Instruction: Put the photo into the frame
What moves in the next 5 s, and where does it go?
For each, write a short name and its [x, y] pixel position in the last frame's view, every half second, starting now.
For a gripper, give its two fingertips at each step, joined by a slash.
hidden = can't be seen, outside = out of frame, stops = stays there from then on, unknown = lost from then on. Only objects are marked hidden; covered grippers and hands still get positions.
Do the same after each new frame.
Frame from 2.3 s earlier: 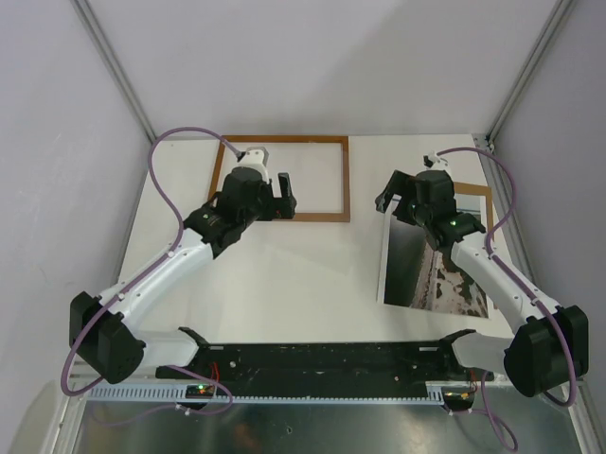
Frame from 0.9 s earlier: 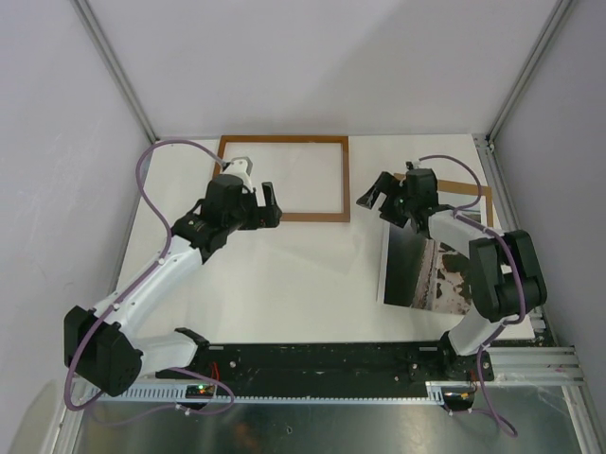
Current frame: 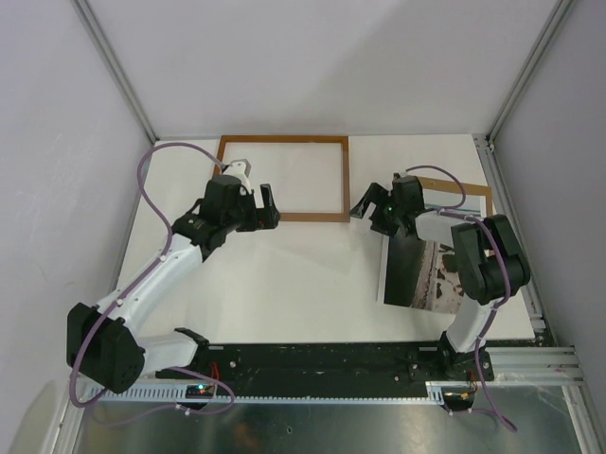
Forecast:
clear plastic sheet: [317, 225] [317, 225] [317, 225] [317, 225] [317, 225] [321, 210] [326, 188] [332, 171] stops
robot's left gripper: [247, 217]/[278, 214] [248, 217]/[278, 215] [250, 218]/[280, 216] [250, 219]/[280, 216] [251, 219]/[281, 217] [252, 220]/[281, 217] [258, 192]/[288, 186] [264, 140]/[288, 135] [269, 151]/[282, 148] [277, 155]/[285, 152] [285, 168]/[292, 163]
robot's right gripper: [350, 213]/[371, 226] [353, 212]/[371, 226] [358, 209]/[371, 224] [357, 204]/[366, 218] [359, 212]/[363, 218] [360, 210]/[360, 210] [360, 185]/[360, 185] [369, 171]/[369, 171] [370, 173]/[370, 173] [365, 170]/[365, 170] [368, 165]/[368, 165]

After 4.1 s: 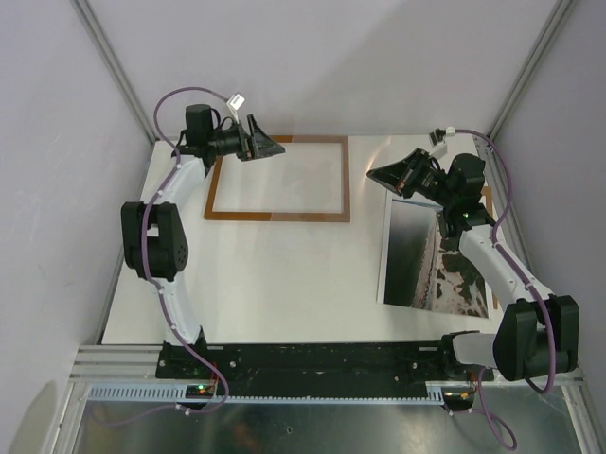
clear plastic sheet: [330, 167] [330, 168] [330, 168] [329, 168] [329, 167] [329, 165] [329, 163] [329, 167] [331, 172] [338, 175] [358, 170]
robot's left gripper: [273, 153]/[284, 149] [277, 156]/[285, 152] [287, 171]/[294, 166] [284, 175]/[290, 171] [289, 175]/[291, 173] [287, 175]/[289, 174] [287, 176]/[287, 176] [286, 177]/[286, 177] [287, 181]/[287, 181] [289, 183]/[289, 183] [268, 172]/[276, 164]
robot's right gripper: [369, 172]/[369, 172] [365, 169]/[365, 169] [372, 166]/[372, 166] [377, 168]/[377, 168] [373, 168]/[373, 168] [382, 163]/[382, 163] [381, 161]/[379, 163] [372, 164]/[369, 166] [374, 170]/[371, 172] [376, 176]/[376, 176] [390, 175]/[390, 175]

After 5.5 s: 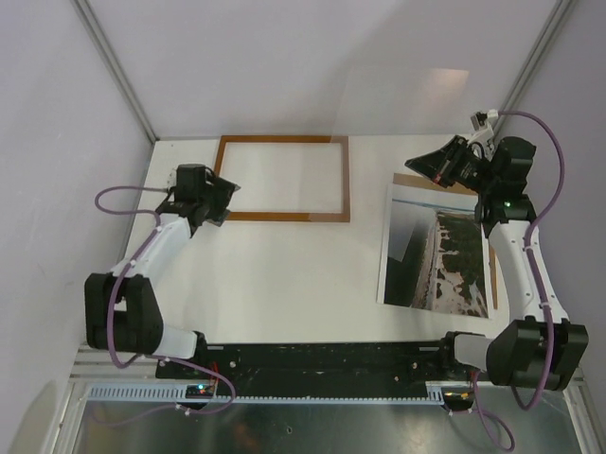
wooden picture frame: [281, 177] [281, 177] [281, 177] [281, 177] [279, 183] [277, 188] [280, 201] [284, 222] [285, 234] [285, 240] [282, 235]
clear plastic sheet: [380, 162] [387, 178] [392, 182] [393, 183] [393, 185] [394, 187] [394, 187] [394, 187] [393, 188] stops
robot's left gripper: [228, 209]/[237, 188] [227, 224]/[232, 202] [231, 224]/[236, 206] [229, 223]/[233, 210] [227, 221]/[229, 215] [218, 222]/[220, 216] [207, 219]/[211, 214] [210, 219]/[215, 216] [218, 206]/[223, 204] [227, 204]/[232, 203] [228, 195]/[233, 194]
robot's right gripper: [407, 162]/[407, 162] [410, 176]/[410, 176] [414, 180]/[414, 180] [414, 181]/[414, 181] [416, 182]/[416, 182] [414, 183]/[414, 183] [414, 184]/[414, 184] [415, 183]/[415, 183] [412, 185]/[412, 185] stops

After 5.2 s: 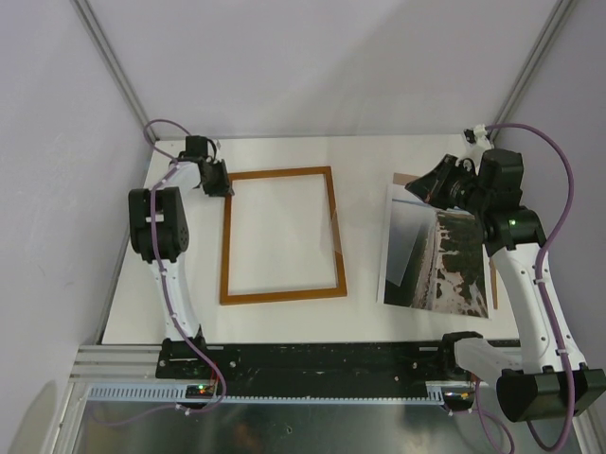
wooden picture frame: [280, 233] [280, 233] [280, 233] [280, 233] [280, 233] [281, 233] [284, 205] [311, 172] [331, 174] [328, 189] [320, 194]
clear plastic sheet: [388, 189] [388, 187] [413, 184] [428, 193] [431, 196] [430, 197] [426, 193] [421, 183] [418, 175] [416, 173] [410, 173]
robot's left gripper: [228, 195]/[233, 193] [214, 195]/[232, 190] [232, 172]/[252, 166] [314, 209]/[334, 208] [325, 223]/[340, 222] [330, 227]/[338, 227] [332, 215]/[335, 215] [347, 128]/[350, 126] [364, 130]/[365, 127] [333, 147]/[334, 144] [325, 162]/[325, 159]
robot's right gripper: [408, 185]/[408, 185] [410, 183]/[410, 183] [440, 170]/[440, 170] [457, 182]/[457, 182] [457, 185]/[457, 185] [453, 186]/[453, 186] [451, 184]/[451, 184] [441, 167]/[441, 167] [441, 159]/[441, 159] [439, 158]/[439, 158] [430, 159]/[430, 159]

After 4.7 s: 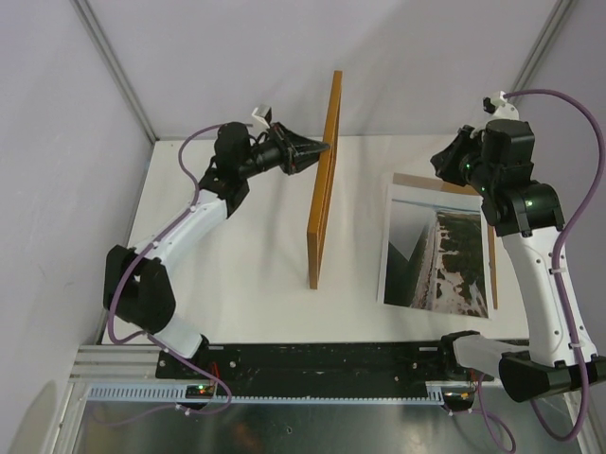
wooden picture frame: [324, 187] [317, 200] [310, 202] [308, 202] [310, 203] [308, 202] [309, 202] [308, 202] [307, 202] [290, 193] [277, 187]
clear plastic sheet: [414, 173] [406, 173] [403, 174] [401, 174] [396, 175] [381, 178] [374, 178] [367, 179] [365, 180] [376, 178] [391, 174]
robot's left gripper: [328, 148]/[328, 146] [318, 163]/[319, 161] [311, 167]/[311, 158] [306, 168]/[306, 158] [299, 174]/[300, 164] [296, 167]/[300, 156] [289, 151]/[304, 145] [291, 146]/[314, 147] [301, 151]/[324, 156] [295, 146]/[300, 147] [256, 137]/[260, 136]
robot's right gripper: [435, 158]/[435, 158] [427, 159]/[427, 159] [422, 160]/[422, 160] [420, 160]/[420, 160] [418, 160]/[418, 160] [400, 165]/[400, 165] [384, 166]/[384, 166] [378, 166]/[378, 166] [379, 166]/[379, 166] [386, 164]/[386, 164] [417, 157]/[417, 157]

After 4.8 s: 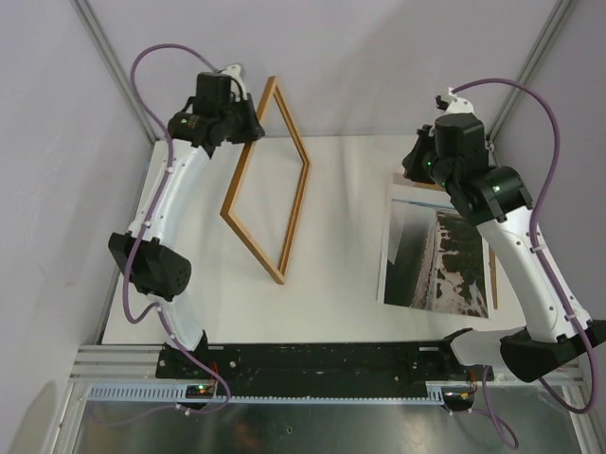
wooden picture frame: [272, 182] [288, 200] [305, 218] [310, 234] stops
clear plastic sheet: [389, 175] [394, 173] [399, 171] [397, 173] [358, 192] [326, 214] [312, 227] [312, 229] [311, 229] [310, 232] [310, 234]
robot's left gripper: [259, 133]/[264, 133] [264, 175]/[266, 173] [259, 199]/[262, 197] [250, 220]/[261, 212] [231, 218]/[247, 207] [215, 232]/[232, 220] [219, 243]/[236, 232] [224, 245]/[240, 235] [227, 246]/[243, 237] stops
robot's right gripper: [407, 161]/[407, 161] [426, 153]/[426, 153] [421, 153]/[421, 153] [416, 160]/[416, 160] [383, 161]/[383, 161] [345, 185]/[345, 185] [332, 195]/[332, 195] [334, 197]/[334, 197] [332, 195]/[332, 195] [331, 198]/[331, 198] [331, 201]/[331, 201]

